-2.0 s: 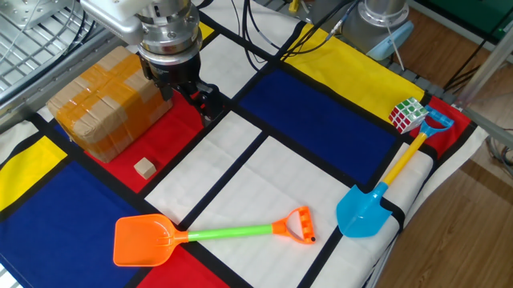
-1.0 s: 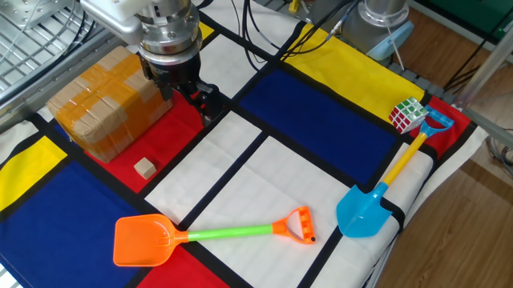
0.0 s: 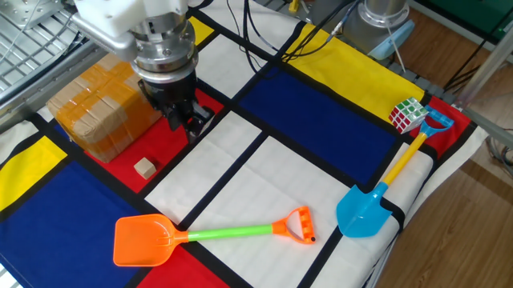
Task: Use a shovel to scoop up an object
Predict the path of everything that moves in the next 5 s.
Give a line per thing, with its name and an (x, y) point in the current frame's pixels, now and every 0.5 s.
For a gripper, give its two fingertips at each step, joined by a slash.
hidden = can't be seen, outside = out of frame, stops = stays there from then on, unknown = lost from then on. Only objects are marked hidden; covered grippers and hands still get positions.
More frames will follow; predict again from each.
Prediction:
gripper: (193, 136)/(176, 125) (193, 140)/(172, 129) (195, 141)/(169, 130) (200, 149)/(172, 141) (200, 179)/(176, 173) (209, 178)/(172, 170) (210, 158)/(178, 151) (210, 151)/(181, 143) (205, 154)/(183, 146) (203, 162)/(185, 155) (198, 157)/(184, 151)

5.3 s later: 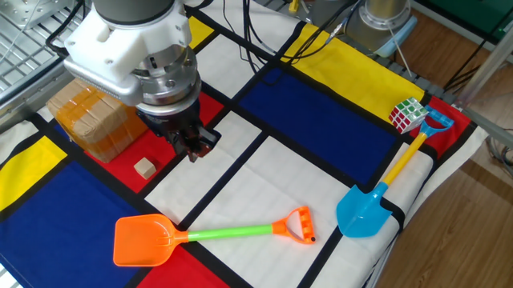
gripper: (197, 154)/(181, 146) (198, 150)/(182, 142) (201, 155)/(183, 148) (208, 158)/(186, 150) (208, 168)/(183, 160) (202, 178)/(177, 170) (202, 179)/(176, 171) (204, 188)/(179, 179) (208, 194)/(181, 184) (208, 195)/(181, 183) (211, 212)/(185, 197)

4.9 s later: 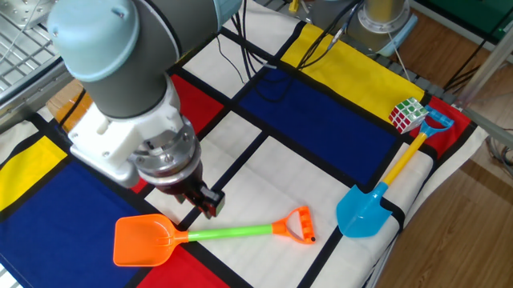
gripper: (211, 211)/(185, 197) (205, 218)/(180, 203) (203, 224)/(180, 207) (204, 226)/(180, 210) (204, 224)/(180, 209) (204, 224)/(180, 209) (204, 236)/(179, 221) (202, 239)/(178, 225) (206, 243)/(181, 230) (208, 248)/(182, 237) (206, 246)/(177, 239)

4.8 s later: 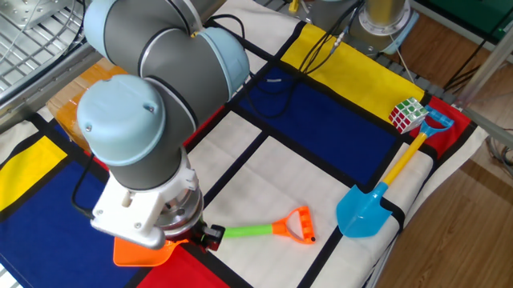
orange toy shovel with green shaft: (207, 235) (207, 235) (207, 235) (207, 235) (207, 235) (203, 227) (202, 221) stops
gripper: (207, 246)/(179, 237) (206, 249)/(176, 243) (206, 259)/(176, 253) (210, 261)/(179, 255) (211, 260)/(181, 255) (207, 252)/(178, 247) (205, 234)/(176, 230) (204, 227)/(174, 222) (197, 235)/(166, 230) stops

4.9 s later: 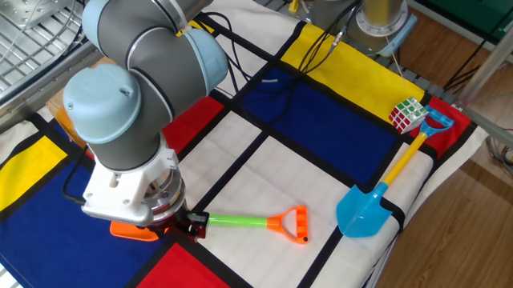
orange toy shovel with green shaft: (202, 219) (202, 219) (202, 219) (203, 219) (206, 216) (215, 207) (217, 204) (217, 202) stops
gripper: (195, 239)/(164, 234) (196, 236)/(165, 230) (197, 238)/(167, 231) (199, 238)/(170, 231) (204, 230)/(175, 224) (217, 219)/(187, 213) (222, 213)/(192, 207) (223, 210)/(192, 205) (223, 203)/(191, 201) (224, 200)/(190, 200) (223, 197)/(187, 201)

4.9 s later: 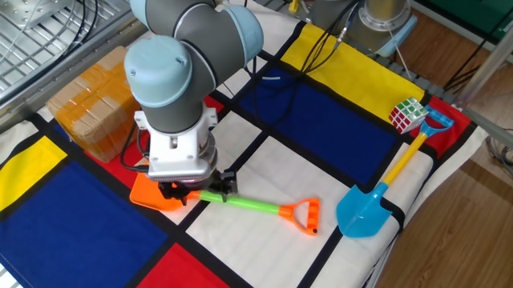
gripper: (224, 198)/(188, 201) (220, 197)/(184, 201) (222, 203)/(185, 207) (223, 205)/(186, 209) (226, 198)/(188, 204) (221, 191)/(185, 199) (227, 187)/(189, 199) (228, 188)/(192, 204) (236, 186)/(200, 207) stops

